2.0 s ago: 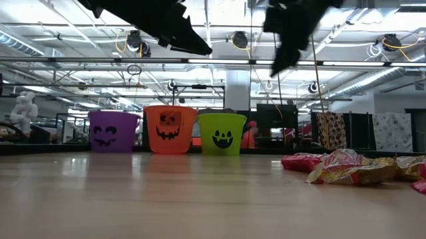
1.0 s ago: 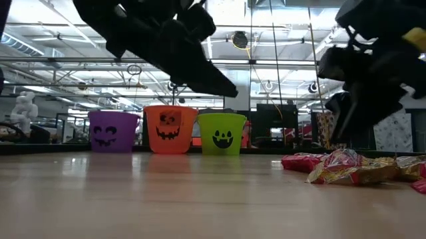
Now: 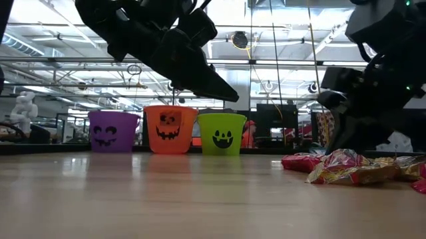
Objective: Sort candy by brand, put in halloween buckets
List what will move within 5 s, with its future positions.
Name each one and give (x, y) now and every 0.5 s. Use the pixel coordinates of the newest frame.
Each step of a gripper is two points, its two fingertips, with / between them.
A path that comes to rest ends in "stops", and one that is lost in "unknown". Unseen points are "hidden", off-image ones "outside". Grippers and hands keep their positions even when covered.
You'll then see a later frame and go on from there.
Hershey's candy bar: hidden (289, 113) (276, 58) (267, 53) (258, 47) (256, 46) (259, 50) (260, 50) (260, 51) (253, 46) (214, 27)
robot's left gripper: (236, 98)/(234, 95) (243, 84)/(244, 81) (236, 45)/(239, 44) (238, 24)/(242, 12) (248, 44)/(256, 36) (258, 54)/(265, 50) (258, 52)/(262, 51) (256, 55)/(260, 55) (258, 53)/(260, 53) (258, 55)/(260, 55) (207, 19)/(208, 20)
robot's right gripper: (329, 161)/(329, 161) (297, 95)/(297, 95) (274, 32)/(274, 32) (262, 20)/(262, 20) (256, 20)/(256, 20) (257, 21)/(257, 21) (260, 25)/(260, 25) (261, 27)/(261, 27) (260, 26)/(260, 26) (271, 18)/(268, 20) (308, 43)/(302, 42)

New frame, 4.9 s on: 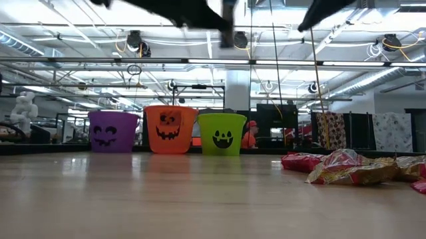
Hershey's candy bar: (228, 23) (157, 47) (119, 88) hidden hidden hidden hidden hidden hidden hidden hidden
robot's left gripper: (225, 26)/(226, 25) (141, 37)/(143, 38) (122, 85)/(124, 86) (117, 103)/(121, 106) (136, 60)/(141, 55) (162, 39)/(163, 30) (164, 47)/(165, 38) stops
robot's right gripper: (305, 31)/(300, 33) (313, 64)/(306, 60) (312, 64)/(305, 60) (312, 64)/(306, 60) (332, 78)/(328, 80) (362, 129)/(356, 124) (348, 130)/(351, 132) (374, 152)/(380, 152) (348, 154)/(359, 158) (342, 148)/(353, 149) (341, 174)/(353, 171)

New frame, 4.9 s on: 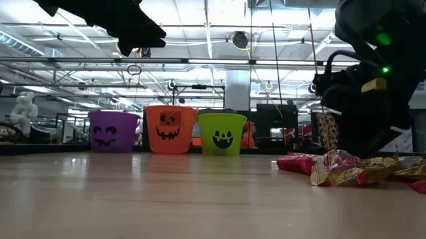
red KitKat bar: hidden hidden (358, 153) (345, 133) (313, 98) (298, 84) (300, 87) stops
robot's left gripper: (165, 44)/(165, 35) (165, 44)/(165, 35) (165, 44)/(165, 35) (165, 44)/(165, 35) (183, 53)/(185, 45) (237, 61)/(241, 42) (263, 90)/(272, 68) (270, 86)/(280, 64) (269, 86)/(279, 68) (276, 76)/(278, 72) (275, 76)/(281, 65)
robot's right gripper: (340, 172)/(353, 169) (349, 174)/(355, 171) (350, 161)/(353, 160) (330, 127)/(333, 128) (297, 81)/(300, 85) (287, 74)/(289, 78) (289, 77)/(291, 81) (292, 80)/(294, 83) stops

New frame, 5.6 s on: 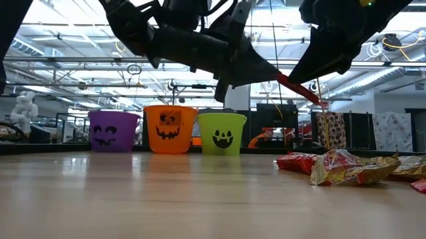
red KitKat bar: (300, 90) (300, 90) (251, 161) (250, 161) (250, 161) (246, 160) (244, 106) (242, 52) (244, 4) (248, 1) (242, 12)
robot's left gripper: (278, 74)/(279, 72) (279, 72)/(279, 72) (279, 70)/(279, 70) (229, 145)/(231, 144) (226, 147)/(228, 147) (230, 145)/(231, 145) (229, 145)/(231, 145) (211, 77)/(213, 75) outside outside outside/(239, 6)
robot's right gripper: (291, 81)/(293, 84) (291, 81)/(293, 84) (295, 77)/(299, 84) (283, 109)/(285, 110) (275, 158)/(277, 155) (270, 166)/(272, 164) (271, 165)/(271, 165) (259, 96)/(259, 96) (263, 5)/(263, 5) (268, 3)/(268, 4) (262, 21)/(262, 21)

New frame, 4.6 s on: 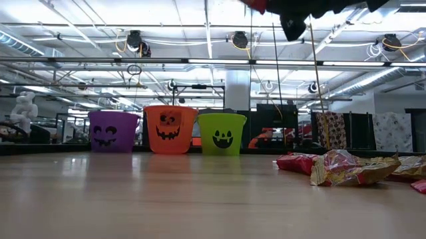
red KitKat bar: (248, 1) (241, 15) (241, 15) (241, 15) (241, 15) (241, 15) (241, 16) (242, 16) (244, 19) hidden hidden
robot's left gripper: outside outside/(240, 6) (240, 1)/(240, 7) (239, 4)/(239, 8) (237, 10)/(236, 15) (237, 10)/(236, 15) (237, 10)/(236, 15) (236, 11)/(236, 14) (236, 13)/(236, 15) outside outside
robot's right gripper: (266, 8)/(266, 8) (262, 23)/(262, 23) (262, 24)/(262, 24) (262, 24)/(262, 24) (263, 26)/(263, 26) (263, 26)/(263, 26) (263, 26)/(263, 26) (263, 26)/(263, 26) (268, 25)/(263, 36) (296, 60)/(294, 66) (303, 70)/(300, 72)

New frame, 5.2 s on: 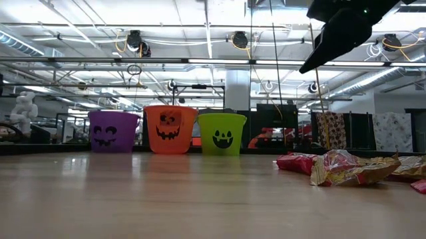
red KitKat bar: hidden (184, 64) (185, 83) (213, 73) (221, 108) hidden hidden hidden hidden hidden hidden
robot's left gripper: outside (181, 57)/(183, 58) (181, 77)/(183, 77) (209, 69)/(211, 68) (214, 103)/(217, 103) (234, 43)/(237, 41) (230, 57)/(232, 55) (215, 102)/(216, 101) (192, 111)/(189, 110) stops
robot's right gripper: (303, 70)/(300, 72) (302, 70)/(300, 72) (303, 70)/(300, 73) (299, 66)/(297, 69) (297, 64)/(295, 67) (297, 65)/(295, 68) (296, 101)/(295, 102) (297, 143)/(291, 138) (292, 136)/(291, 131) (289, 152)/(290, 151) (292, 155)/(292, 155)

